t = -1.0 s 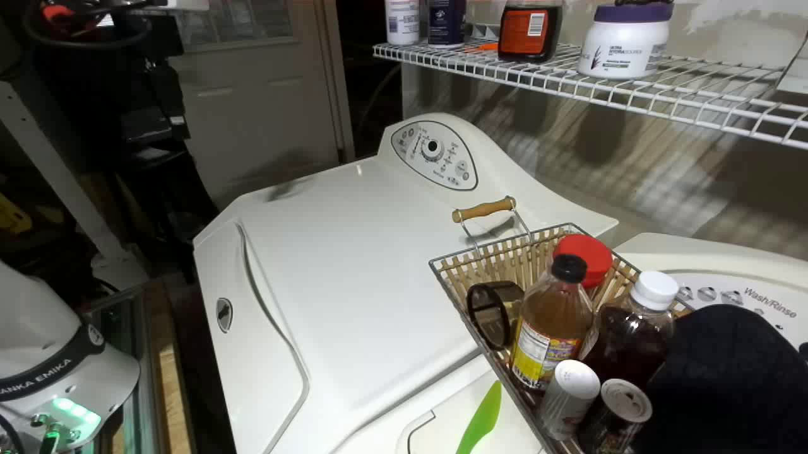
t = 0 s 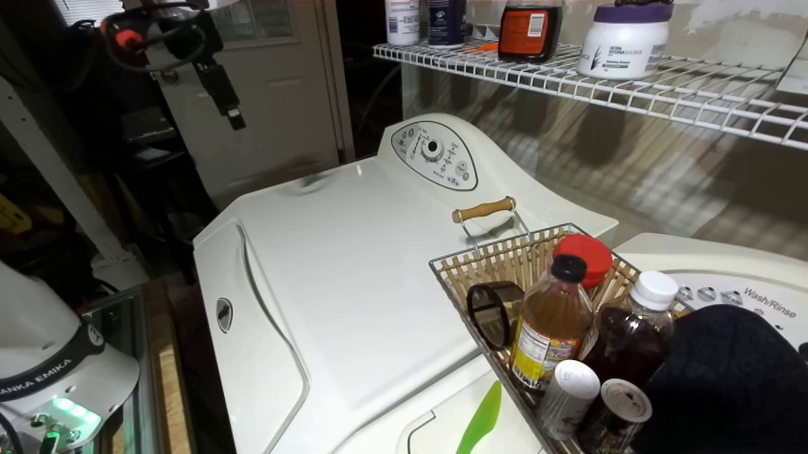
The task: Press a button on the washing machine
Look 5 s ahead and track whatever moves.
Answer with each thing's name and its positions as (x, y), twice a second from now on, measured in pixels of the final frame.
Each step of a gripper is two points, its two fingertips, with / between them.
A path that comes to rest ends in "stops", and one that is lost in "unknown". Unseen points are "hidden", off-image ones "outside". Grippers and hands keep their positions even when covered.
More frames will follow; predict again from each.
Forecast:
gripper: (244, 127)/(233, 115) (312, 129)/(299, 119) (355, 123)/(350, 121) (376, 122)/(376, 122) (379, 124)/(379, 124) (388, 132)/(388, 132) (398, 132)/(397, 132) (406, 135)/(406, 135) stops

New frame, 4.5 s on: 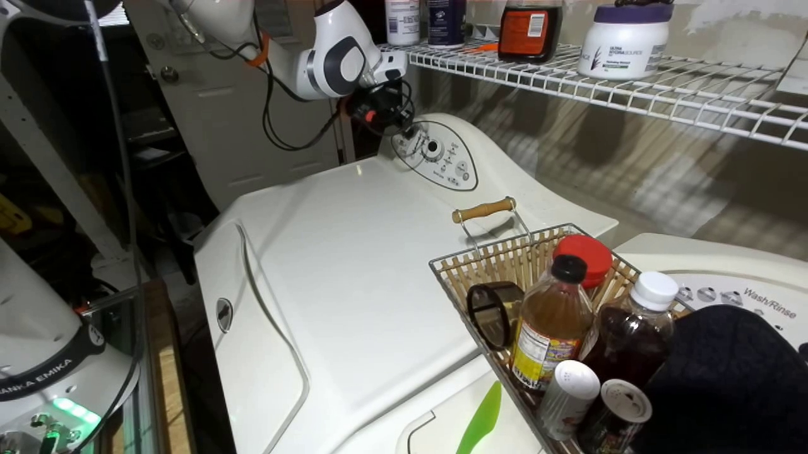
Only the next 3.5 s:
gripper: (412, 135)/(411, 134) (412, 135)/(412, 135) (412, 135)/(412, 135) (409, 135)/(409, 135) (387, 134)/(387, 134) (372, 147)/(372, 147) (358, 120)/(349, 114) (338, 79)/(320, 69)

